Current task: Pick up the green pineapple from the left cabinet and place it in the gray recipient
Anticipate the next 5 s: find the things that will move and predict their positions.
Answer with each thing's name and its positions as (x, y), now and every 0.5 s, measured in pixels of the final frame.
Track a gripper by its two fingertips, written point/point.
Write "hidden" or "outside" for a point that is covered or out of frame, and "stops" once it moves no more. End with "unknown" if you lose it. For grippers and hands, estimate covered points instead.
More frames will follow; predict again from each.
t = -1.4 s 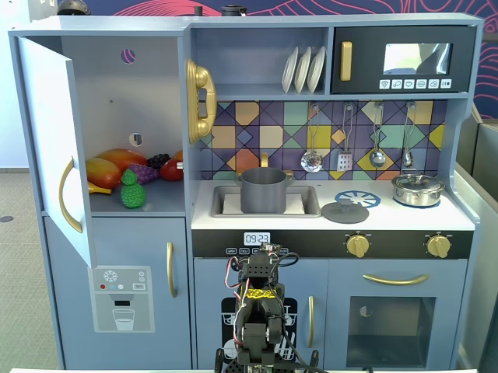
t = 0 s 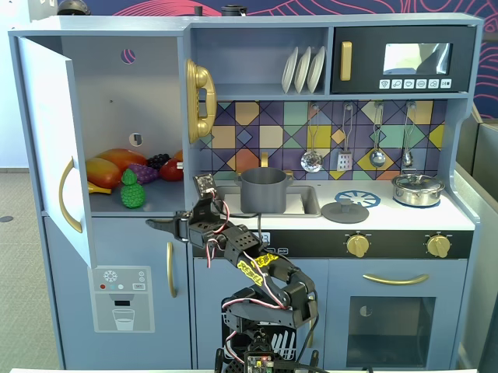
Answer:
green toy pineapple: (132, 190) (132, 190) (132, 190) (132, 190) (132, 190) (134, 186) (147, 177) (172, 168) (217, 150) (244, 144) hidden
black robot gripper: (146, 222)/(149, 221) (135, 212)/(145, 209) (123, 205)/(143, 201) (114, 202)/(142, 196) (108, 201)/(141, 193) (121, 198)/(140, 191) (136, 193)/(154, 186) (161, 185)/(181, 179) (207, 168)/(227, 164) (232, 156)/(253, 155) (234, 153)/(260, 154)

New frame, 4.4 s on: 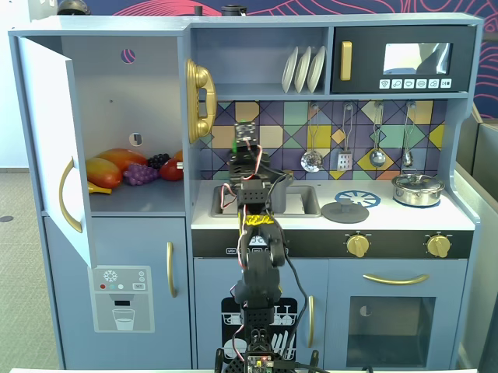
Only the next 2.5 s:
black robot gripper: (232, 157)/(252, 155) (234, 154)/(259, 154) (235, 151)/(265, 153) (240, 168)/(268, 171) (249, 217)/(265, 218) (258, 265)/(261, 265)

